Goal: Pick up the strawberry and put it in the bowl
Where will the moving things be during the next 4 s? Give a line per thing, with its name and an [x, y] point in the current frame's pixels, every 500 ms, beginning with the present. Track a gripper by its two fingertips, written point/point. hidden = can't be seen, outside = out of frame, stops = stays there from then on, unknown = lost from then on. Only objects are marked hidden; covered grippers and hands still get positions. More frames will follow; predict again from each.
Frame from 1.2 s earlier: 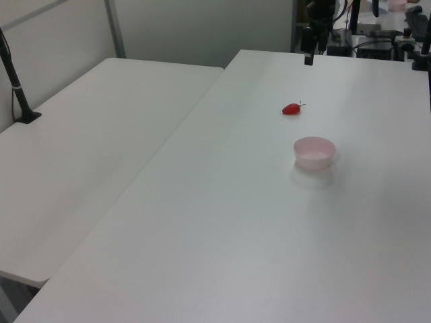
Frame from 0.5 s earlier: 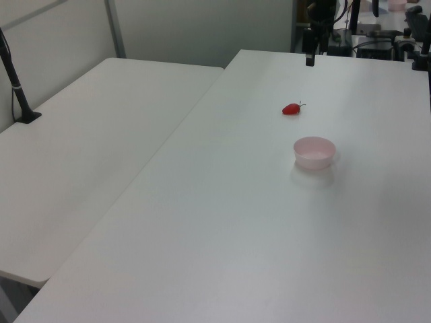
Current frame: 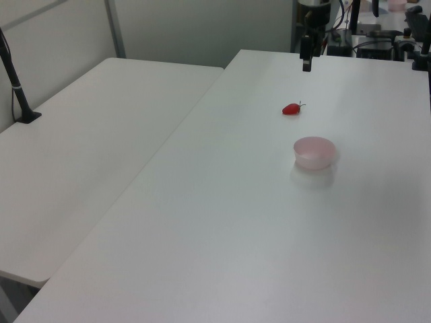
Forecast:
red strawberry: [292, 109] [292, 109] [292, 109] [292, 109] [292, 105] [297, 109] [310, 125] [315, 139] [313, 155]
gripper: [316, 57]/[307, 70] [311, 63]/[308, 76] [301, 86]/[297, 99] [295, 103]/[293, 112] [292, 103]/[290, 110] [299, 102]/[300, 109] [312, 124]/[315, 130] [316, 133]/[319, 141] [311, 119]/[315, 134]

